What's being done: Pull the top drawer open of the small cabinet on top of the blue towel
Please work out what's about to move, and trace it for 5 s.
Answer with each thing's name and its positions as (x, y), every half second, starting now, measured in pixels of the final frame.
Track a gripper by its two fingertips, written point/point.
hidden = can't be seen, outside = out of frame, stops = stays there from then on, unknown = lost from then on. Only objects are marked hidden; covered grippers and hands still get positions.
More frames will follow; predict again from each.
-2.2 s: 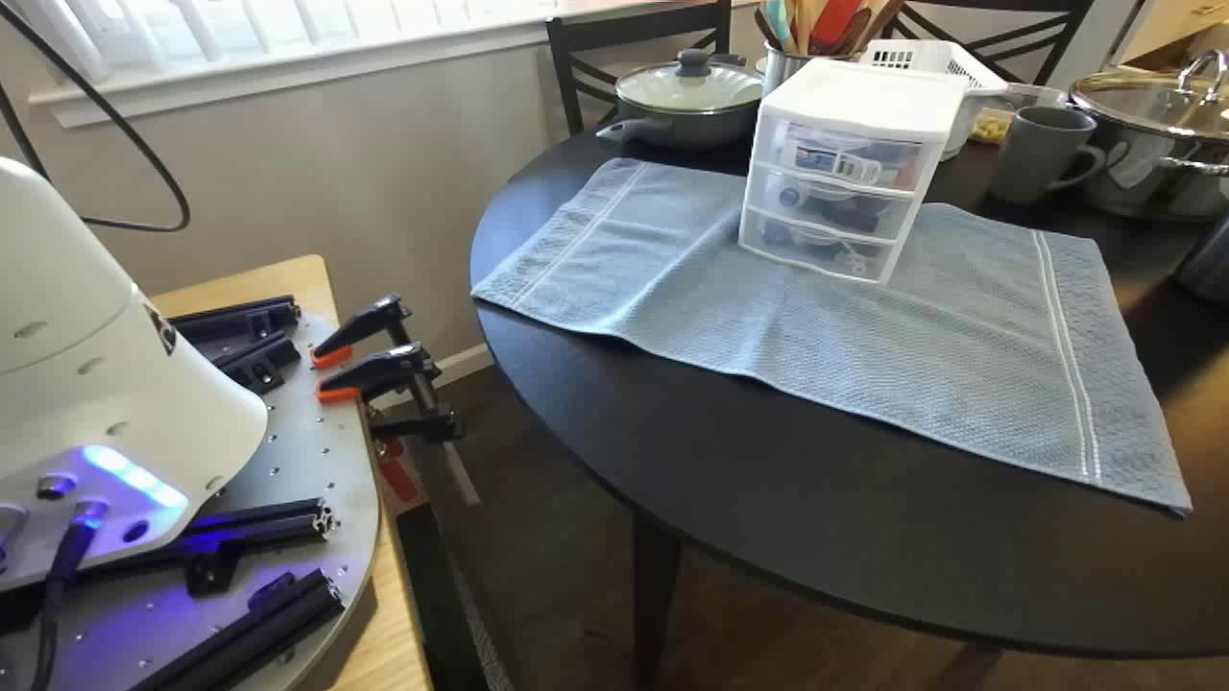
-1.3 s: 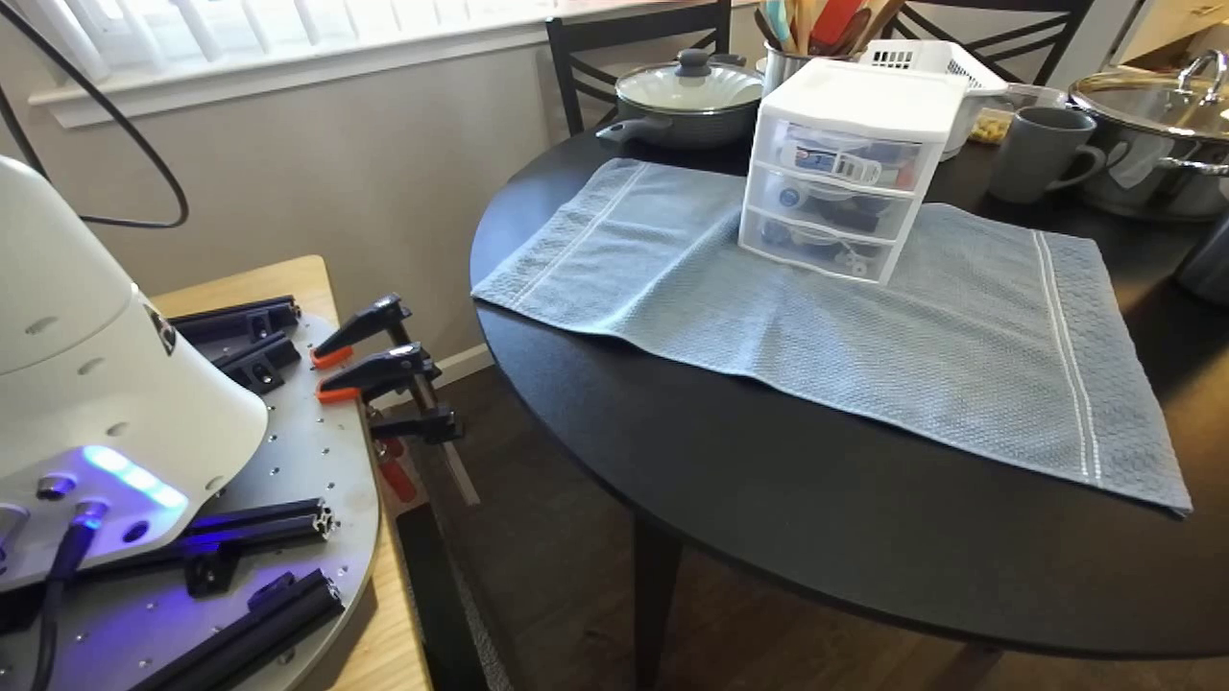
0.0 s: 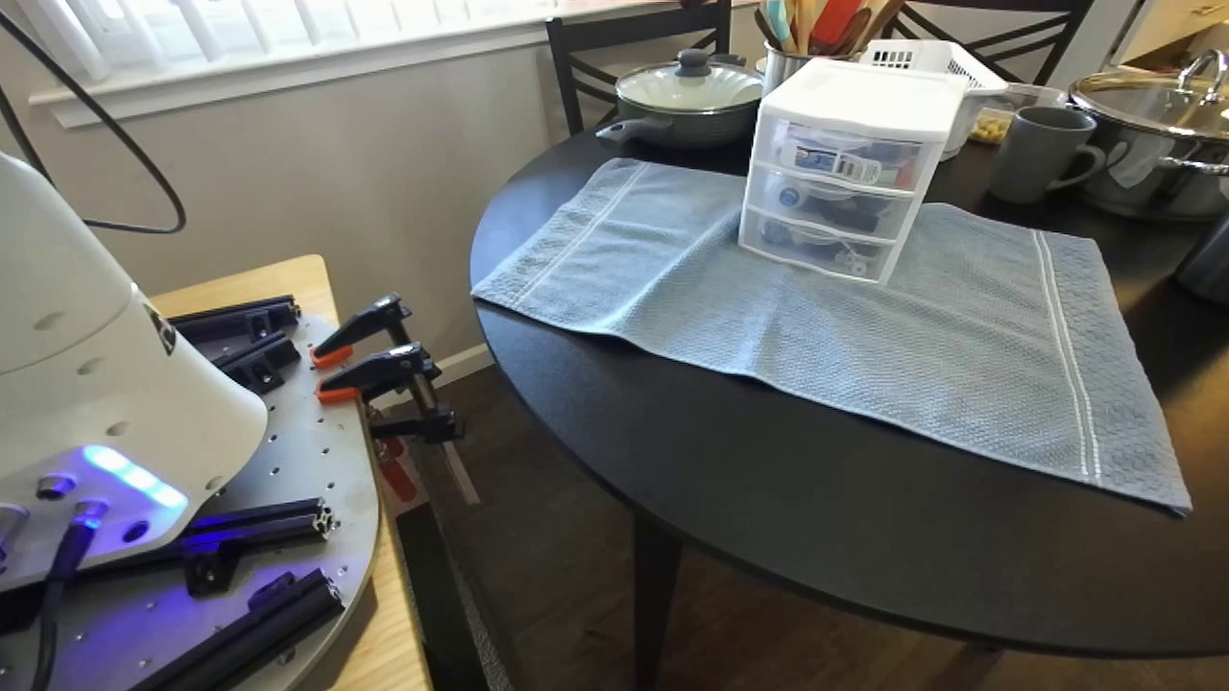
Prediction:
gripper: (690, 5)/outside (702, 19)/outside outside (803, 57)/outside (795, 92)/outside (813, 151)/(847, 43) (814, 179)/(853, 80) (798, 187)/(829, 93) (796, 189)/(824, 97) (818, 156)/(850, 58) (827, 145)/(860, 46)

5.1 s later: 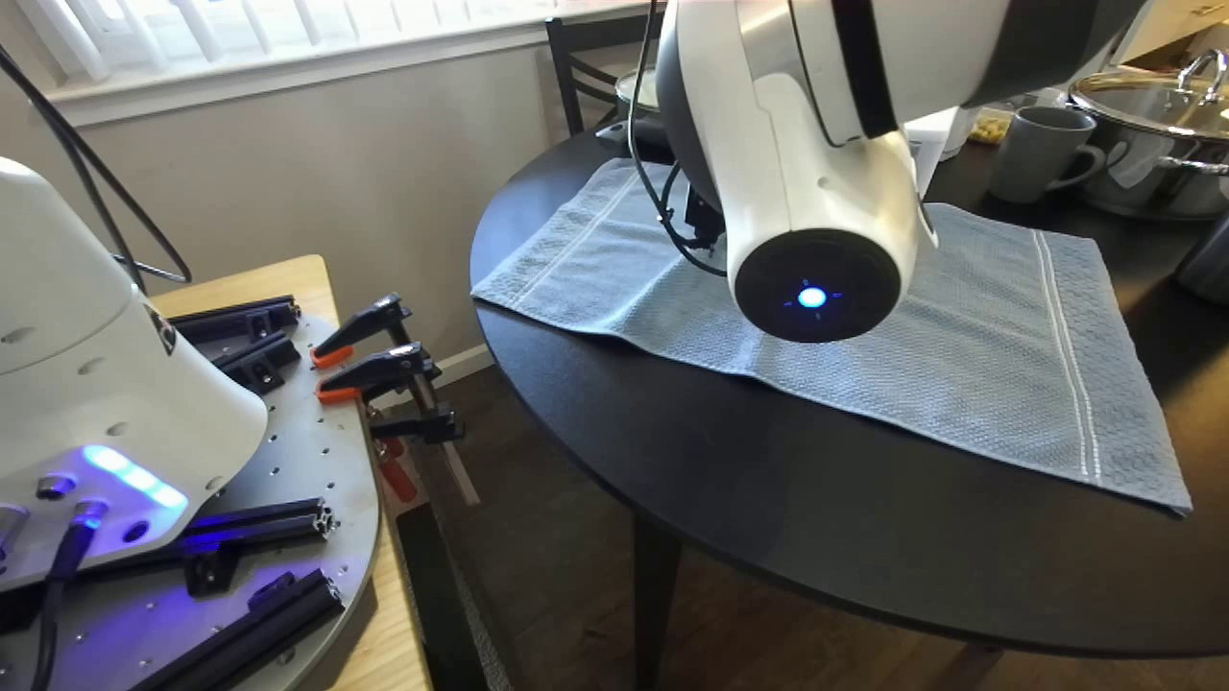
gripper: (827, 145)/(860, 46) (822, 157)/(856, 63) (827, 149)/(847, 98) (833, 147)/(837, 138) (833, 148)/(836, 139) (822, 167)/(825, 157) (813, 185)/(816, 175) (805, 206)/(808, 196) (805, 214)/(808, 204) (808, 268)/(825, 221) (789, 315)/(809, 218)

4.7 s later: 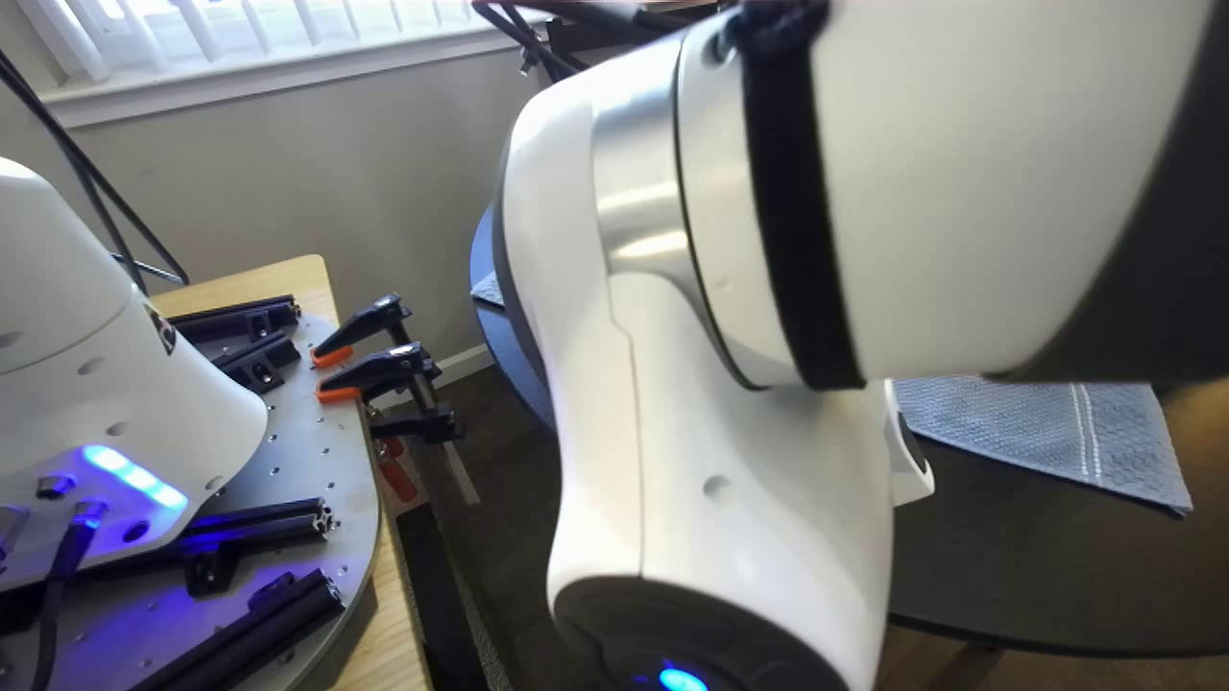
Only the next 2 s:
gripper: (799, 300)/(821, 228) (785, 309)/(797, 204) (805, 289)/(802, 182) (826, 155)/(805, 37) (834, 10)/outside

